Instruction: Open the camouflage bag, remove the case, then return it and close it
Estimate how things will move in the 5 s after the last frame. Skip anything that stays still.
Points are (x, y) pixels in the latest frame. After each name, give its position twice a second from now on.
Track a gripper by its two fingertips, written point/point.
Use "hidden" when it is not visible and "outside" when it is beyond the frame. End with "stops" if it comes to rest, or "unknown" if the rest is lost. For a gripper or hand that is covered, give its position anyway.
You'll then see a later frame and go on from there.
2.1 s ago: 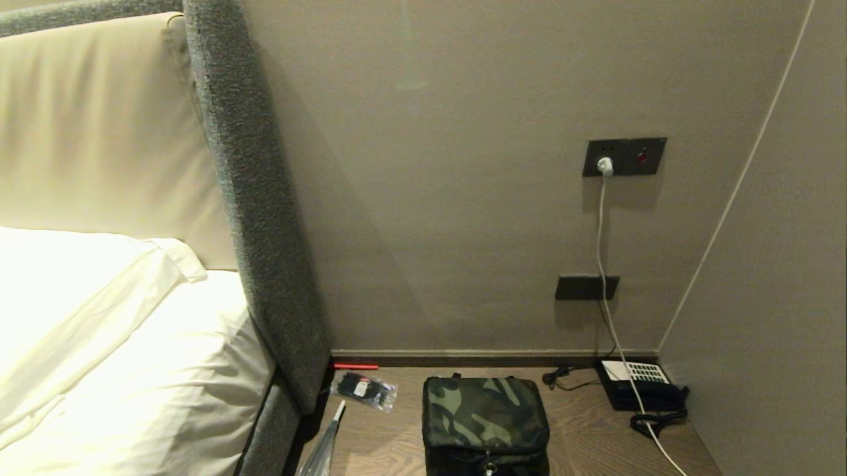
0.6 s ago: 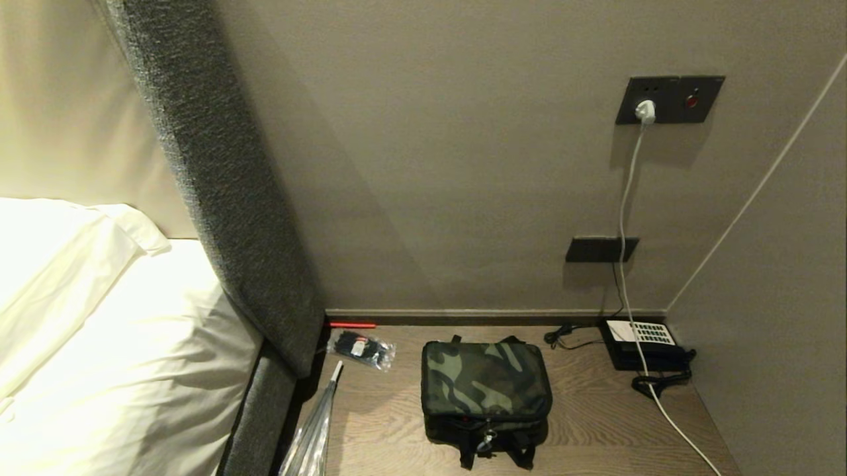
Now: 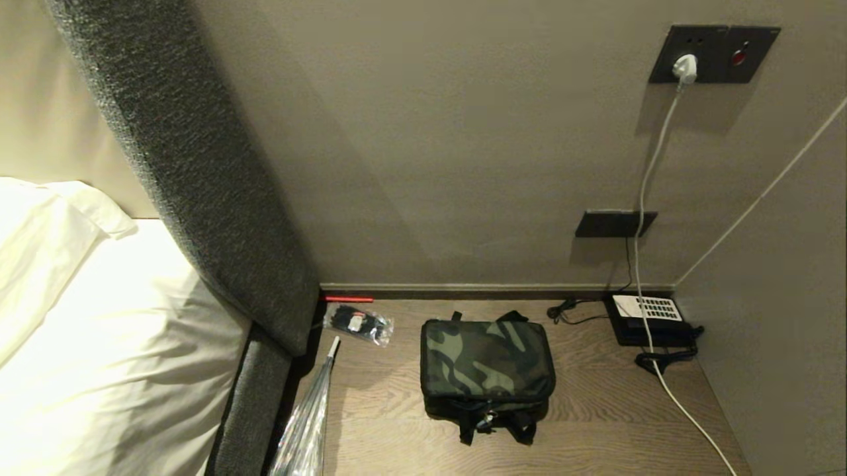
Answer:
camouflage bag: (487, 373) (488, 353) (491, 335) (494, 318) (498, 302) (503, 288) stops

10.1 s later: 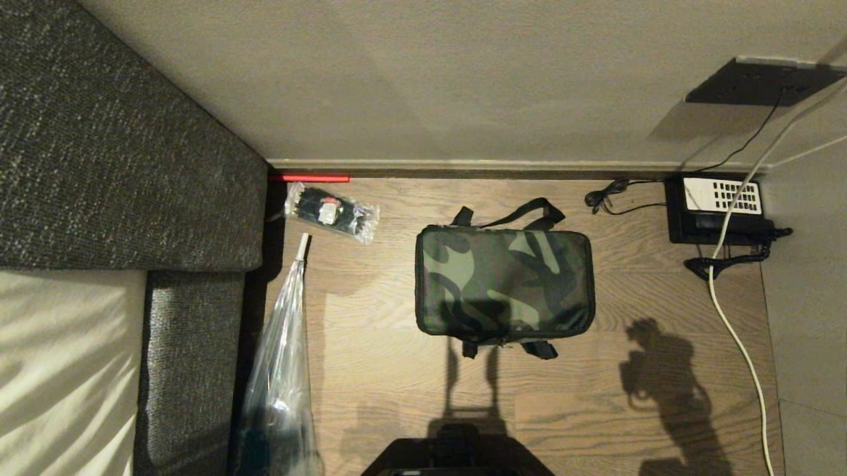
robot's right gripper: outside outside outside outside outside (844, 374)/(845, 373) (640, 370)/(642, 369) (626, 380)/(627, 380) (618, 376)/(619, 376) (583, 337)/(584, 337) (550, 375)/(551, 374)

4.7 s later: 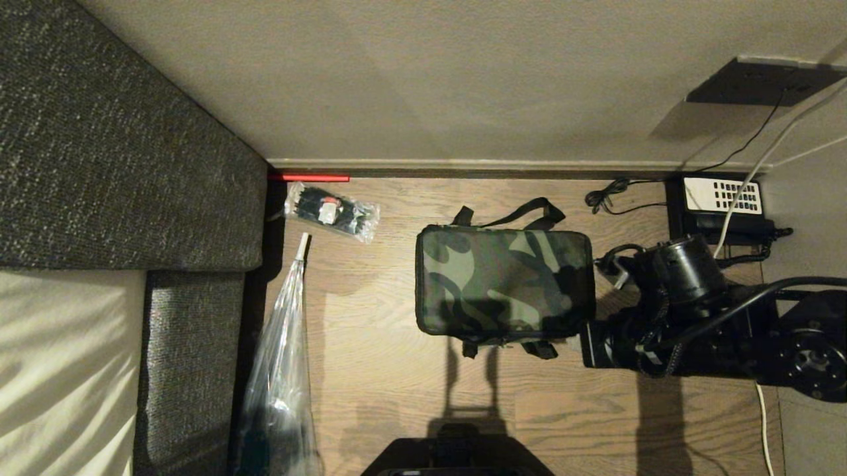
robot's right gripper: (568, 344)/(569, 344) (548, 381)/(550, 381) (512, 372)/(513, 372) (512, 378)/(513, 378) (509, 367)/(510, 366) (507, 365)/(508, 364) (491, 373)/(517, 362) (485, 366)/(525, 351) (481, 362)/(526, 348) (484, 350)/(513, 343) (499, 349)/(500, 348)

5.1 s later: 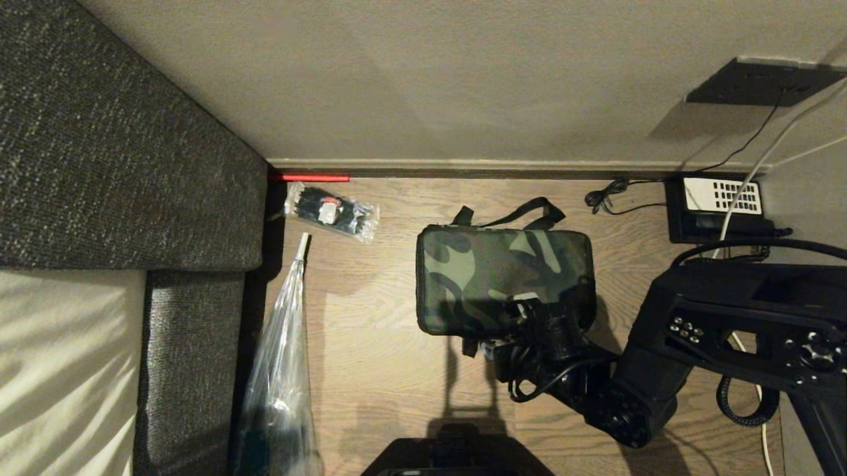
robot's right gripper: (500, 349)/(501, 349) (510, 361)/(511, 360) (517, 357)/(519, 357) (531, 353)/(533, 353) (548, 348)/(550, 347) (564, 345)/(565, 344) (581, 346)/(582, 345) (595, 345)/(596, 345) (611, 338)/(612, 337) (613, 326)/(614, 326) (603, 316)/(605, 316)

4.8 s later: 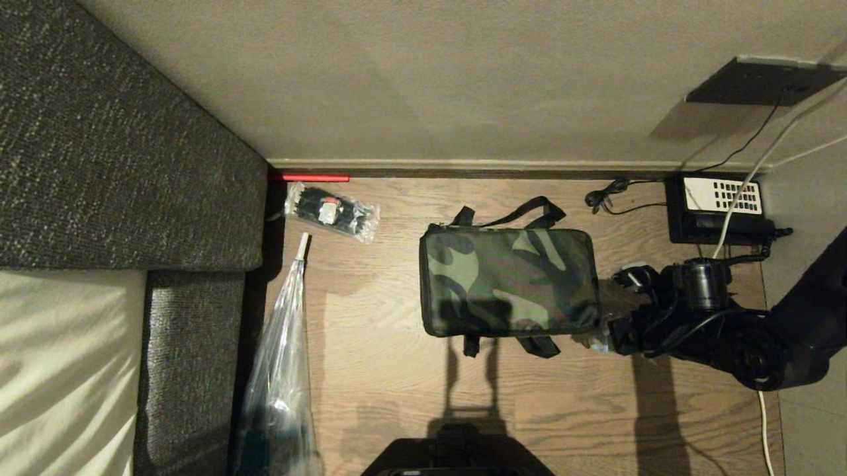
robot's right gripper: (608, 323)/(609, 323) (599, 313)/(600, 312) (613, 323)/(615, 323) (625, 327)/(626, 326) (624, 311)/(625, 311) (615, 304)/(616, 303) (610, 297)/(611, 297) (609, 292)/(610, 292) (607, 283)/(608, 283) (605, 276)/(606, 276) (605, 271)/(606, 271)

